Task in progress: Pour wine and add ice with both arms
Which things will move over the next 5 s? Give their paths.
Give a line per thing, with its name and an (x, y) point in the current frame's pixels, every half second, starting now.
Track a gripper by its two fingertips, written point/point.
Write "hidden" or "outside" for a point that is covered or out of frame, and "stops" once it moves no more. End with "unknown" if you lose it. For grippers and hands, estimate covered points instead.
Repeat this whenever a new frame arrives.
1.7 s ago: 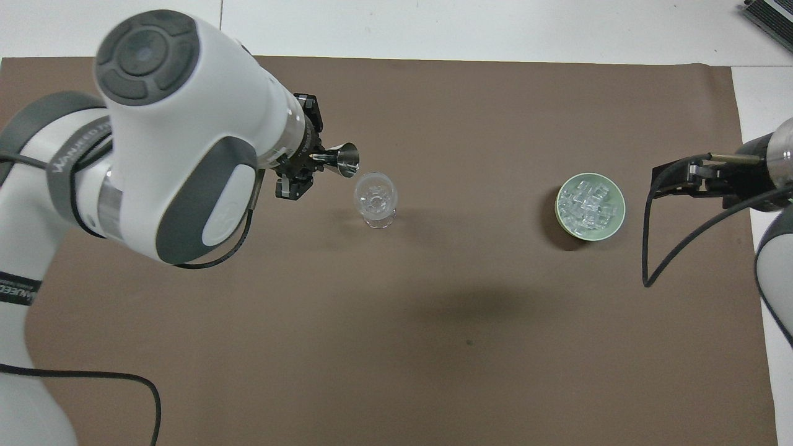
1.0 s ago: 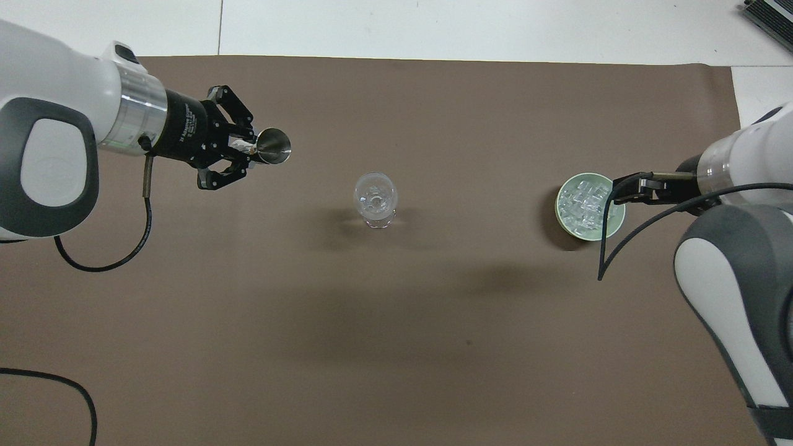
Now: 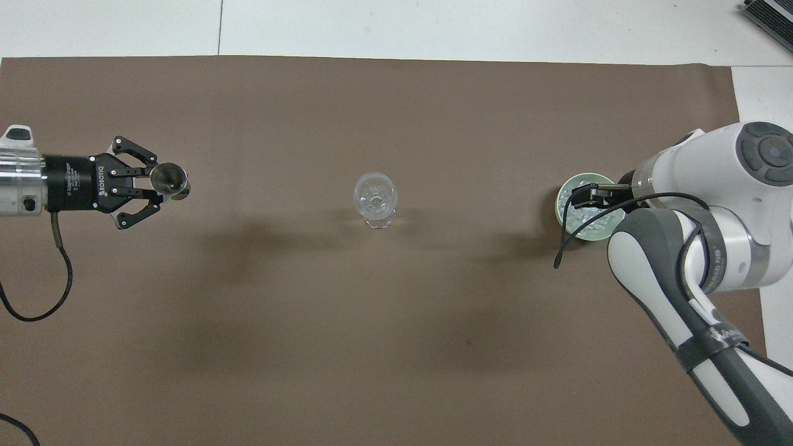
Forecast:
metal jigger: (171, 182) (158, 188) (153, 196) (152, 209) (150, 214) (152, 211) (168, 208) stops
robot's left gripper: (187, 179)/(188, 192) (164, 184)/(166, 196) (165, 196)/(168, 207) (163, 208)/(167, 218) (160, 210)/(165, 220) (170, 204)/(175, 214) (180, 205)/(185, 214) stops
robot's right gripper: (621, 210)/(574, 206) (620, 211)/(574, 208) (616, 210)/(570, 209) (611, 206)/(568, 207) (601, 206)/(571, 207) (597, 207)/(572, 207) (591, 202)/(580, 203) (613, 178)/(600, 178) (641, 183)/(626, 182) (641, 180)/(626, 178) (618, 172)/(603, 170)

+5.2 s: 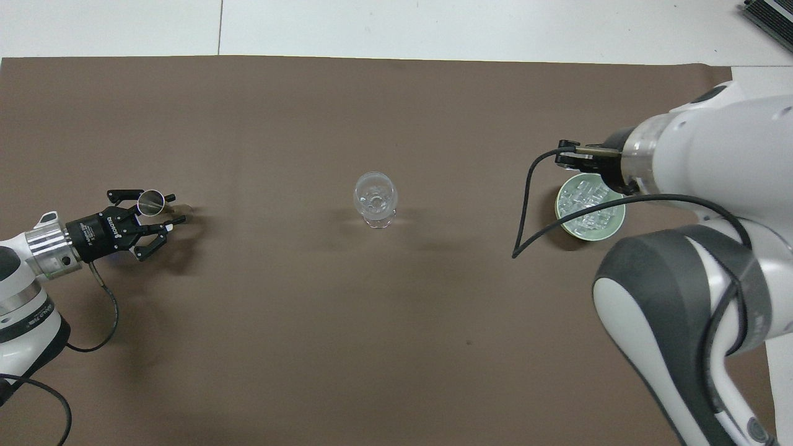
robot's left gripper: (174, 202)/(183, 219) (164, 195)/(182, 234) (155, 208)/(169, 250) (132, 210)/(138, 256) (98, 215)/(88, 262) (79, 228)/(47, 263) (112, 225)/(59, 243) (117, 209)/(59, 214) (87, 213)/(17, 211) (97, 215)/(30, 214) (102, 218)/(35, 217)
robot's right gripper: (578, 164)/(562, 161) (475, 171)/(459, 168) (414, 181)/(399, 179) (401, 180)/(385, 177) (373, 186)/(359, 184) (374, 188)/(360, 187) (374, 188)/(360, 186) (374, 189)/(361, 188) (377, 190)/(358, 188) (377, 184)/(357, 181) (437, 182)/(380, 171)

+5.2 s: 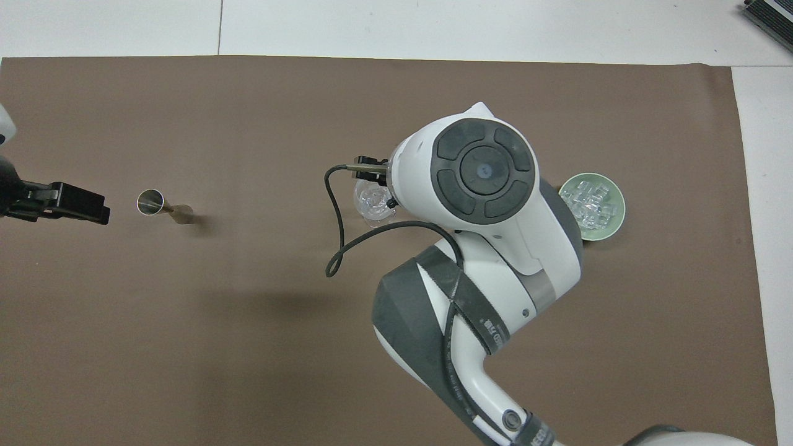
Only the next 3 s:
robot's left gripper: (98, 216)/(30, 215) (96, 216)/(27, 214) (83, 216)/(13, 215) stops
robot's right gripper: (459, 179)/(402, 167) (534, 192)/(475, 174) (624, 232)/(558, 214) (690, 223)/(618, 212) (701, 209)/(632, 196) (706, 204)/(636, 193) unknown

